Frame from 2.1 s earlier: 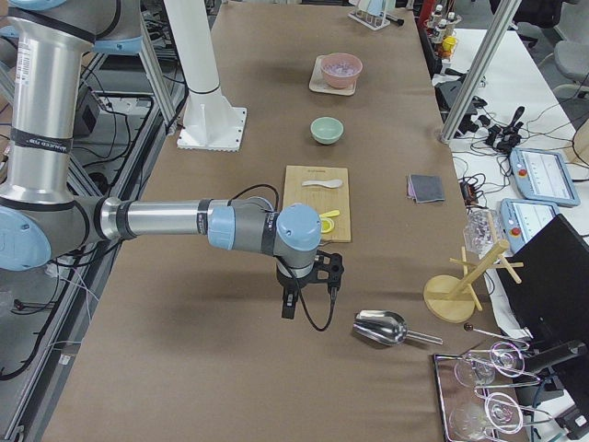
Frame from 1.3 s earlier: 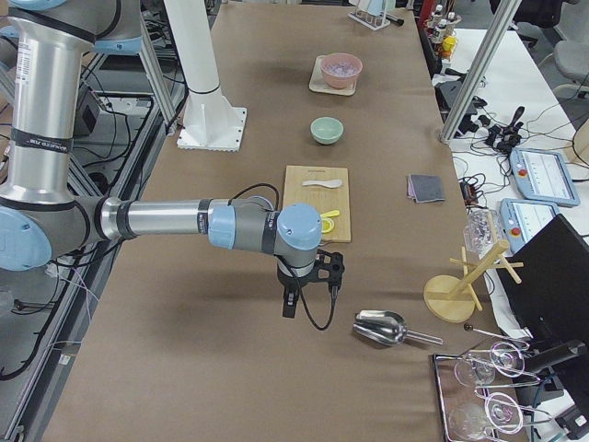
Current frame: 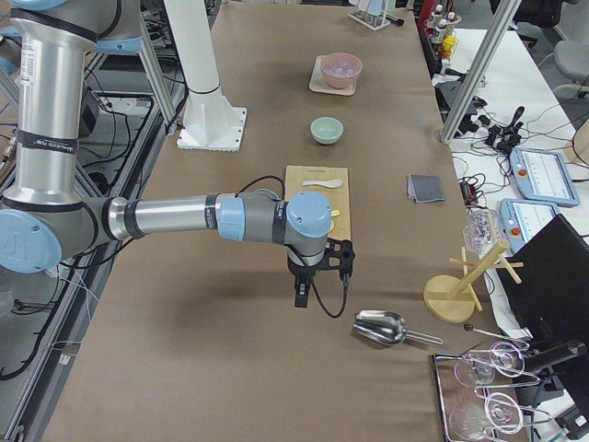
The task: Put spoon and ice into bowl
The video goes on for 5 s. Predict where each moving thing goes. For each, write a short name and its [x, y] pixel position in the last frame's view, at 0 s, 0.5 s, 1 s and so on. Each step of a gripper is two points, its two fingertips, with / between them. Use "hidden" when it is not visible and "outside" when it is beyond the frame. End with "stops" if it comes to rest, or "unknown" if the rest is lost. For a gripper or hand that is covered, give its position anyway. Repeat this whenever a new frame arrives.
robot's left gripper: outside/[350, 2] [357, 14]/[357, 20] [357, 32]/[359, 40] [349, 51]/[352, 60] [345, 57]/[347, 66] [340, 60]/[342, 68] [339, 60]/[341, 69] [339, 63]/[340, 69] [338, 64]/[339, 70] [339, 64]/[339, 67] [341, 56]/[342, 60]
robot's right gripper: [303, 269]/[301, 302] [314, 255]/[314, 287] [315, 259]/[315, 291] [317, 259]/[317, 291] [318, 258]/[318, 290] [321, 256]/[320, 288] [321, 256]/[320, 288] [321, 255]/[320, 287] [321, 254]/[320, 286] [323, 249]/[322, 280] [327, 220]/[328, 248]

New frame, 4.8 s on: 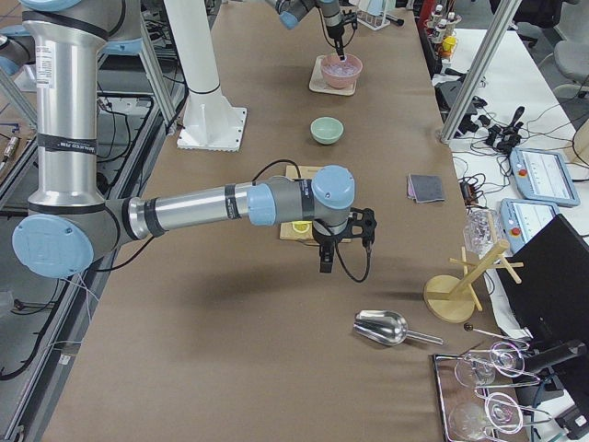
white spoon: hidden hidden [323, 183] [323, 183] [323, 183] [323, 183] [324, 181] [327, 173] [329, 163] [330, 151] [329, 140]
clear ice cube: [342, 59] [347, 59] [347, 64] [337, 80] [326, 96] [323, 101] [322, 102] hidden hidden hidden hidden
robot's left gripper: [340, 59]/[340, 63] [345, 56]/[345, 59] [346, 64]/[347, 67] [336, 84]/[337, 87] [323, 97]/[324, 100] [320, 100]/[321, 103] [320, 100]/[320, 104] [319, 107]/[319, 111] [315, 120]/[315, 123] [315, 122]/[315, 126] [331, 99]/[331, 108]
robot's right gripper: [326, 236]/[325, 266] [328, 190]/[330, 215] [321, 166]/[323, 186] [317, 163]/[319, 182] [320, 170]/[321, 187] [320, 175]/[321, 190] [320, 182]/[320, 187] [323, 174]/[324, 177] [329, 164]/[329, 167] [330, 152]/[330, 156] [323, 136]/[323, 140]

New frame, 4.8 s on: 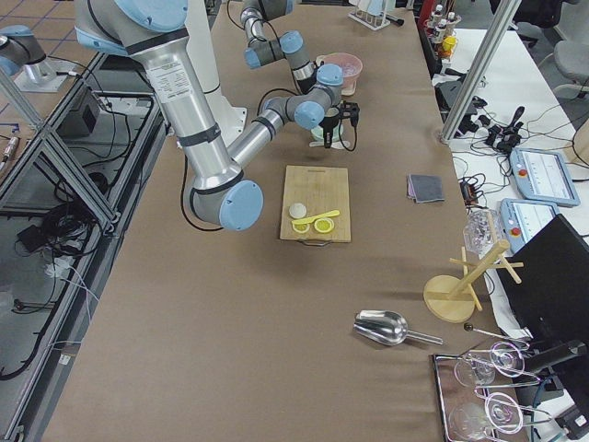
white spoon: [330, 145] [328, 134] [325, 125] [322, 120] [322, 123] stops
robot's left gripper: [321, 113]/[322, 121] [344, 79]/[343, 90] [360, 44]/[356, 56] [364, 31]/[359, 43] [362, 30]/[358, 42] [362, 26]/[358, 37] [355, 19]/[353, 30] [344, 11]/[342, 21] outside/[336, 4] outside outside/[330, 3]
robot's right gripper: [327, 144]/[327, 148] [321, 130]/[321, 134] [322, 125]/[322, 129] [319, 120]/[319, 123] [322, 114]/[322, 124] [331, 135]/[337, 153] [352, 216]/[360, 241] [348, 272]/[354, 304] [323, 289]/[324, 323] [319, 292]/[319, 325] [315, 301]/[315, 334]

